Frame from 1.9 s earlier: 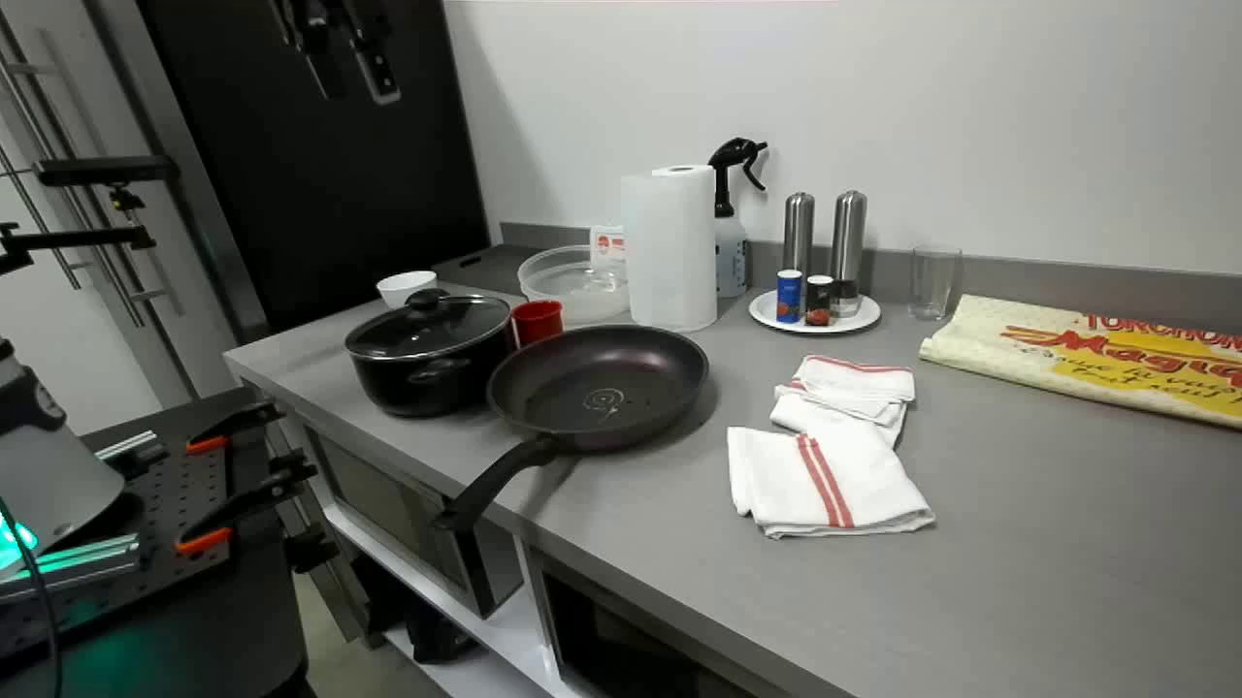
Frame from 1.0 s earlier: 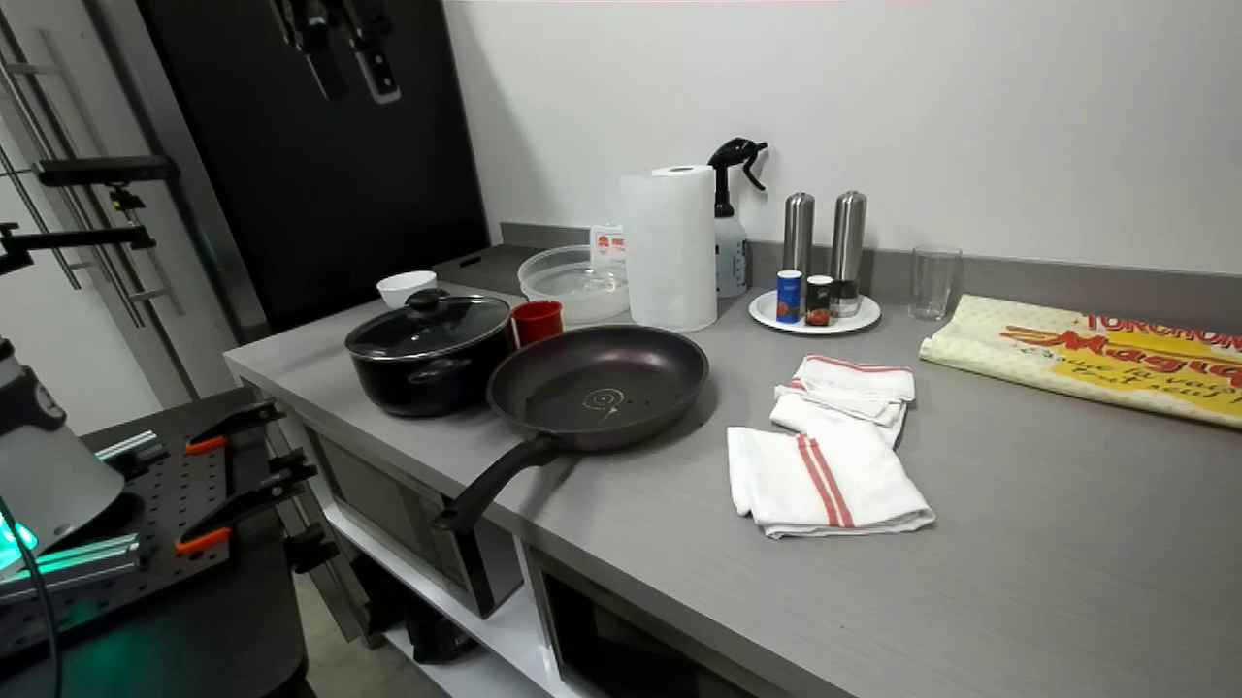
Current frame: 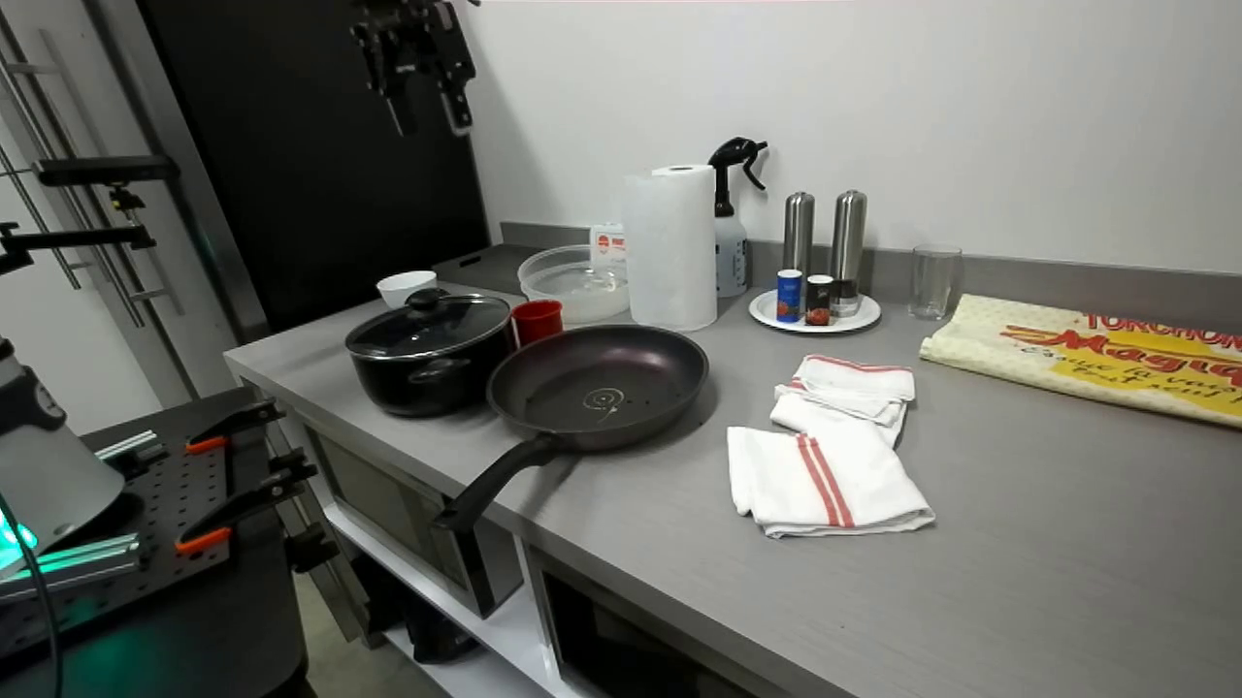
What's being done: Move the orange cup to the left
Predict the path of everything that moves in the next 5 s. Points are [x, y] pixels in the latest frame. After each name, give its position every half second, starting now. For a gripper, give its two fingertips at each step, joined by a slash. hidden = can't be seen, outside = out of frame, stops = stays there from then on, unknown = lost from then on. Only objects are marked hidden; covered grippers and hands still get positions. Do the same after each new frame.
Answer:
gripper: [466, 134]/[418, 137] [534, 158]/[483, 164] [582, 181]/[529, 192] [584, 207]/[534, 218] [569, 237]/[521, 246] [557, 252]/[511, 261] [556, 265]/[511, 273] [553, 278]/[508, 285] [550, 294]/[505, 300] [549, 307]/[503, 312] [548, 313]/[503, 317]

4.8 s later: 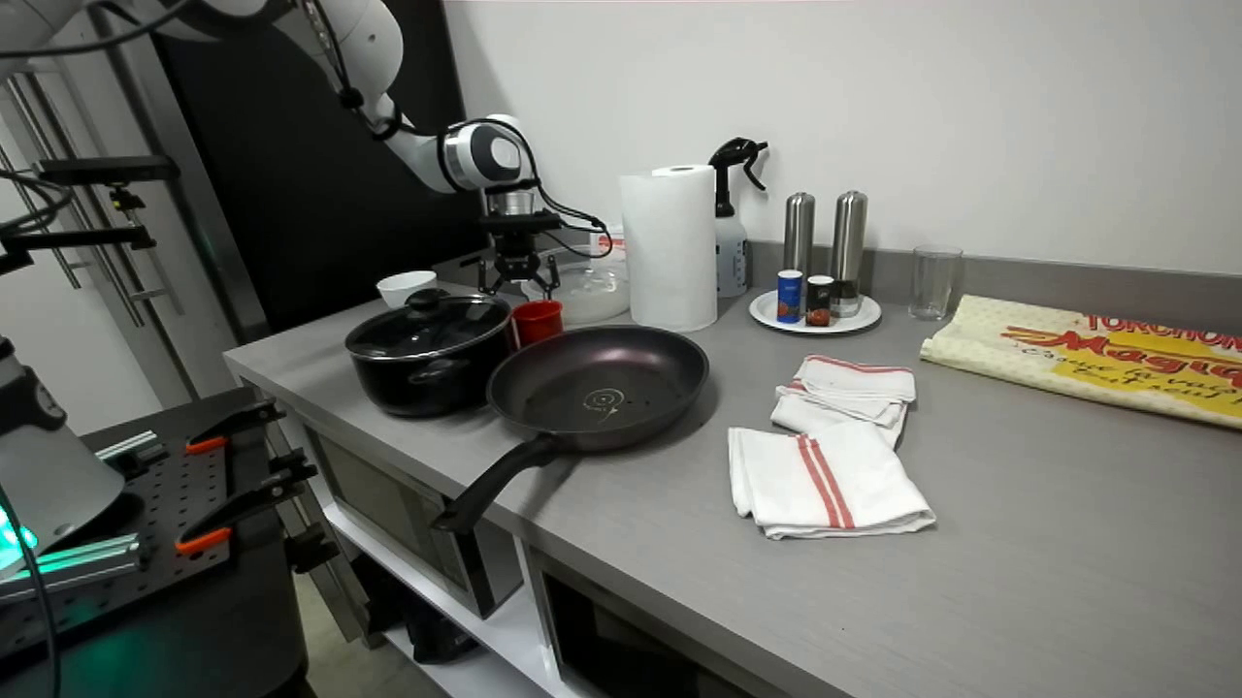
orange-red cup: [540, 328] [538, 328] [536, 328] [535, 328] [537, 323] [540, 313] [540, 292] [539, 268] [532, 246] [504, 242] [477, 238]
gripper: [548, 311]/[502, 316] [548, 315]/[506, 319] [540, 320]/[519, 322] [536, 320]/[529, 320] [538, 317]/[531, 318] [542, 307]/[535, 308] [545, 290]/[538, 291] [547, 263]/[540, 264] [532, 242]/[525, 243] [502, 239]/[495, 240] [477, 234]/[469, 235]

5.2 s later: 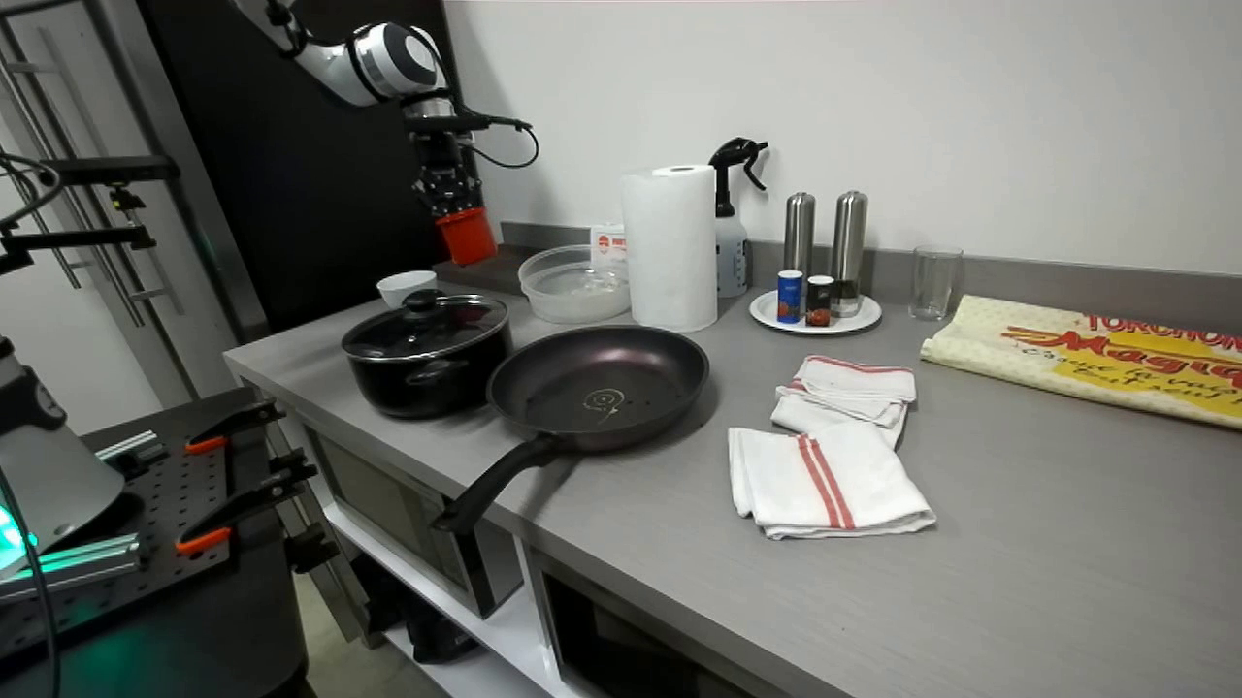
orange-red cup: [466, 237] [441, 240] [417, 244] [409, 244] [408, 244] [413, 247] [404, 258] [409, 272] [427, 282] [442, 291] [446, 302]
gripper: [467, 234]/[459, 235] [442, 235]/[434, 236] [423, 238]/[415, 238] [415, 237]/[408, 238] [428, 231]/[422, 230] [441, 237]/[437, 235] [437, 251]/[435, 248] [440, 268]/[439, 265] [458, 276]/[457, 274] [472, 285]/[472, 282] [477, 297]/[477, 294]

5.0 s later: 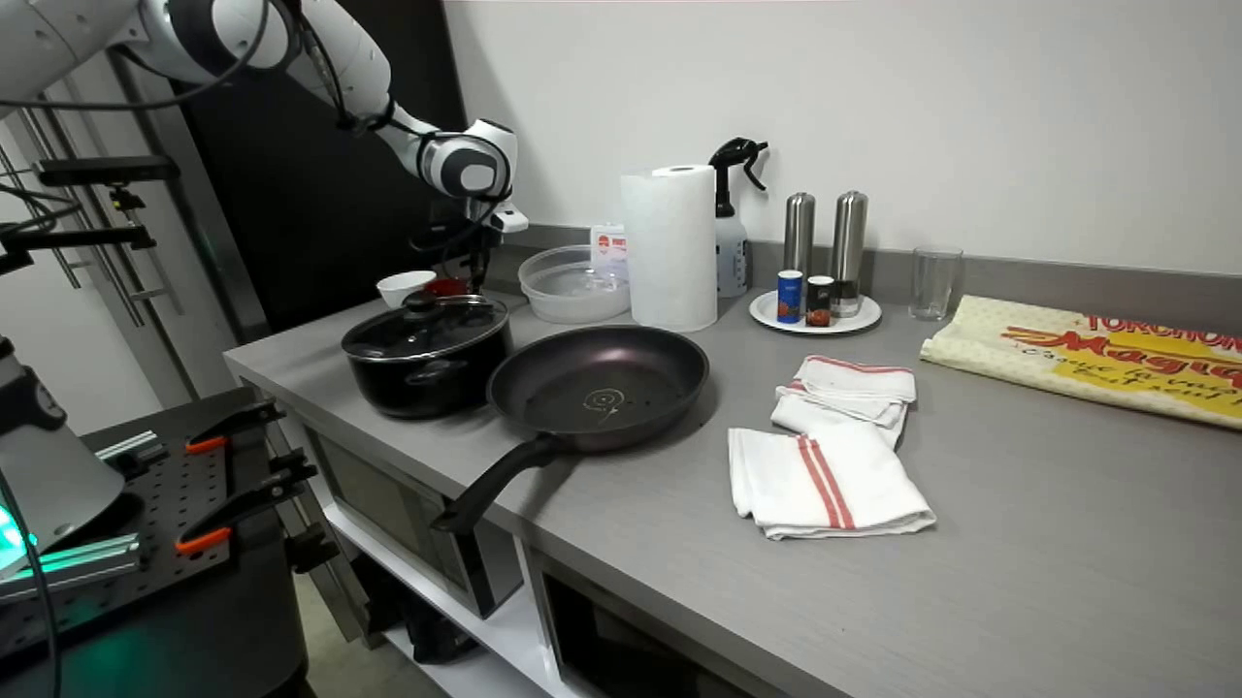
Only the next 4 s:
gripper: [477, 297]/[477, 294] [465, 301]/[465, 298] [461, 303]/[461, 298] [459, 304]/[458, 290] [462, 299]/[460, 283] [473, 289]/[471, 273] [488, 269]/[485, 254] [489, 244]/[482, 233] [483, 226]/[465, 222]

